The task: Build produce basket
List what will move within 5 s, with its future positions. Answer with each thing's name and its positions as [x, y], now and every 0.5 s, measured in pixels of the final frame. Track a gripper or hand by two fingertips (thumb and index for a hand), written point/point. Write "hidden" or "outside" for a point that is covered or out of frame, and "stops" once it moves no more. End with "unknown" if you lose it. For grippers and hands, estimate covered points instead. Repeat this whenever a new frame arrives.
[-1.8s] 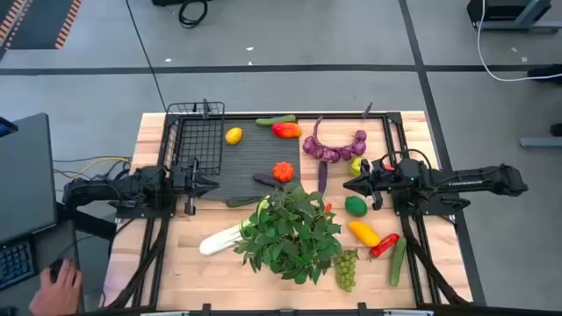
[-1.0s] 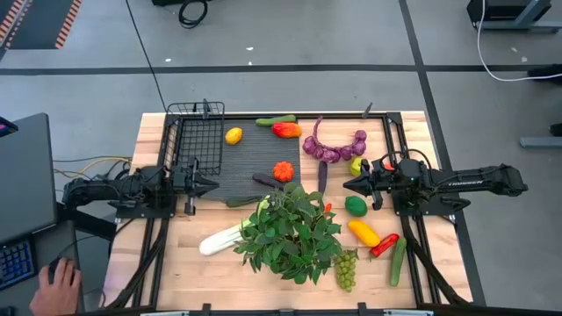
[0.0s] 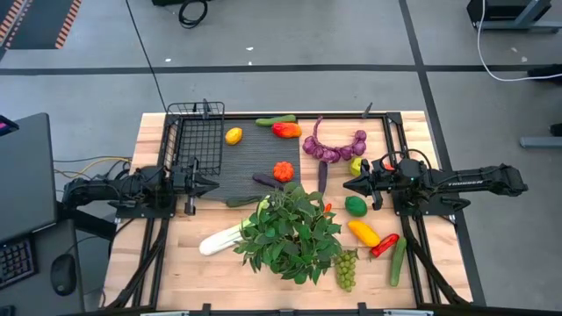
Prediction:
robot's left gripper: [220, 185]/[220, 187] [220, 185]/[220, 187] [220, 185]/[220, 187] [220, 185]/[220, 186] [219, 175]/[219, 177] [242, 161]/[243, 163] [265, 151]/[265, 153] [255, 140]/[256, 142] [257, 142]/[258, 144] [255, 143]/[257, 146] [250, 144]/[255, 149]
robot's right gripper: [343, 185]/[343, 185] [343, 185]/[343, 185] [343, 185]/[343, 185] [343, 185]/[343, 185] [343, 185]/[343, 184] [342, 184]/[342, 183] [342, 180]/[342, 180] [336, 149]/[336, 149] [322, 137]/[322, 136] [313, 129]/[313, 129] [313, 130]/[314, 129]

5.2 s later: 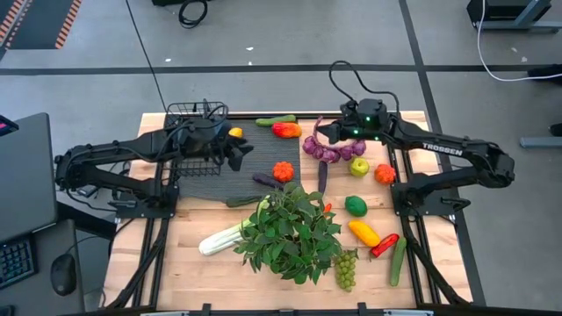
purple eggplant: [270, 182] [270, 182] [270, 182] [270, 182] [274, 180] [274, 181] [273, 183] hidden hidden hidden [209, 143]
robot's left gripper: [247, 141]/[254, 147] [234, 145]/[243, 150] [260, 166]/[265, 175] [263, 177]/[265, 187] [263, 172]/[263, 183] [260, 181]/[260, 192] [259, 185]/[261, 192] [256, 170]/[259, 177] [235, 146]/[240, 152] [205, 123]/[212, 128] [192, 138]/[200, 142]
robot's right gripper: [316, 128]/[317, 128] [313, 144]/[316, 142] [324, 146]/[327, 144] [336, 133]/[340, 133] [336, 133]/[340, 133] [336, 134]/[340, 134] [336, 137]/[339, 137] stops

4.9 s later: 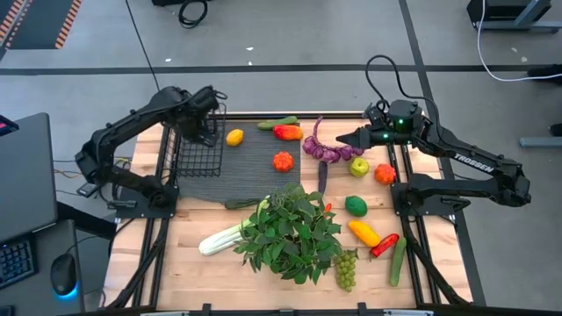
purple eggplant: [209, 140] [209, 154] stops
yellow lemon: [234, 137] [234, 137] [234, 137] [234, 137] [234, 137] [234, 137] [234, 136] [234, 135] [232, 138] [231, 140] [247, 140]
human hand: outside outside outside [249, 307]/[211, 304] [241, 310]/[220, 295] [236, 313]/[220, 297] [231, 313]/[215, 298] [228, 313]/[211, 297] [228, 313]/[212, 299] [228, 314]/[212, 303] outside
robot's left gripper: [192, 136]/[200, 140] [196, 134]/[209, 139] [229, 118]/[240, 128] [245, 117]/[251, 130] [249, 117]/[252, 132] [242, 123]/[244, 138] [229, 127]/[233, 142] [233, 129]/[238, 144] [233, 129]/[237, 143] [233, 135]/[236, 144] [251, 133]/[254, 143]
robot's right gripper: [336, 139]/[339, 138] [336, 141]/[338, 141] [336, 142]/[338, 142] stops

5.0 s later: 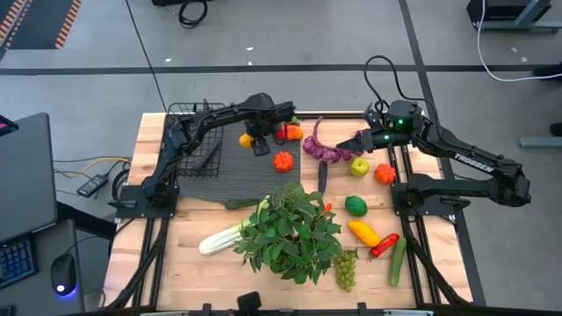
yellow lemon: [247, 140] [249, 121] [236, 107] [218, 113] [212, 130] stops
robot's left gripper: [251, 133]/[254, 143] [250, 113]/[256, 123] [236, 97]/[245, 106] [216, 105]/[225, 113] [201, 114]/[213, 123] [220, 116]/[232, 127] [235, 150]/[241, 164] [228, 185]/[233, 198] [232, 190]/[235, 205] [236, 192]/[238, 207] [238, 189]/[239, 205]
robot's right gripper: [336, 146]/[338, 147] [336, 138]/[337, 138] [338, 124]/[341, 123] [340, 118]/[343, 117] [340, 119]/[343, 118] [340, 124]/[344, 123] [340, 124]/[343, 124] [337, 135]/[340, 132] stops

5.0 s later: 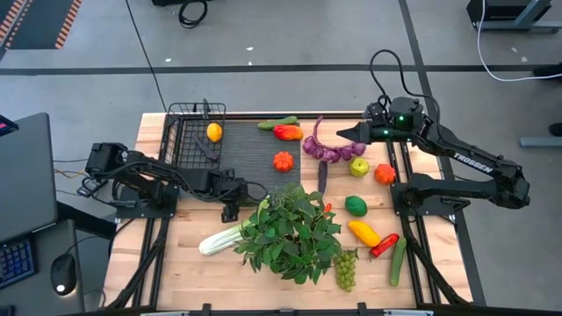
dark green cucumber: [243, 203] [241, 203] [243, 200] [246, 198] [246, 197] hidden hidden hidden [191, 133] [194, 141] [195, 146]
robot's left gripper: [238, 189]/[239, 205] [240, 189]/[241, 205] [241, 187]/[239, 202] [246, 185]/[243, 200] [246, 189]/[245, 201] [251, 189]/[251, 194] [242, 165]/[243, 170] [224, 136]/[227, 140] [189, 118]/[196, 122] [186, 119]/[202, 126] [211, 122]/[224, 126]
robot's right gripper: [336, 133]/[339, 134] [335, 136]/[338, 136] [334, 137]/[337, 137] [334, 137]/[337, 137] [334, 137]/[337, 137] [334, 137]/[337, 136] [334, 137]/[337, 137] [334, 138]/[337, 136] [334, 137]/[337, 135] [334, 137]/[337, 135] [322, 147]/[326, 143]

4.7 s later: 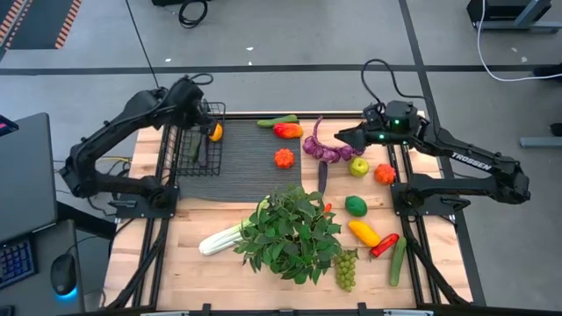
purple eggplant: [322, 178] [322, 178] [322, 178] [322, 178] [325, 180] [332, 182] [337, 179] [325, 154] [313, 129] [297, 133] [296, 132]
robot's left gripper: [196, 119]/[211, 125] [216, 130]/[228, 135] [227, 135]/[238, 139] [232, 134]/[243, 139] [233, 139]/[244, 147] [234, 146]/[244, 155] [234, 147]/[243, 157] [233, 145]/[243, 155] [248, 111]/[257, 118] [272, 103]/[280, 110] [288, 111]/[296, 120]
robot's right gripper: [333, 136]/[338, 133] [317, 156]/[322, 151] [326, 174]/[335, 167] [323, 178]/[335, 174] [320, 180]/[333, 177] [329, 179]/[342, 175] [335, 185]/[339, 184] [327, 175]/[330, 174] [308, 132]/[310, 130] [292, 136]/[293, 134] [292, 134]/[292, 132]

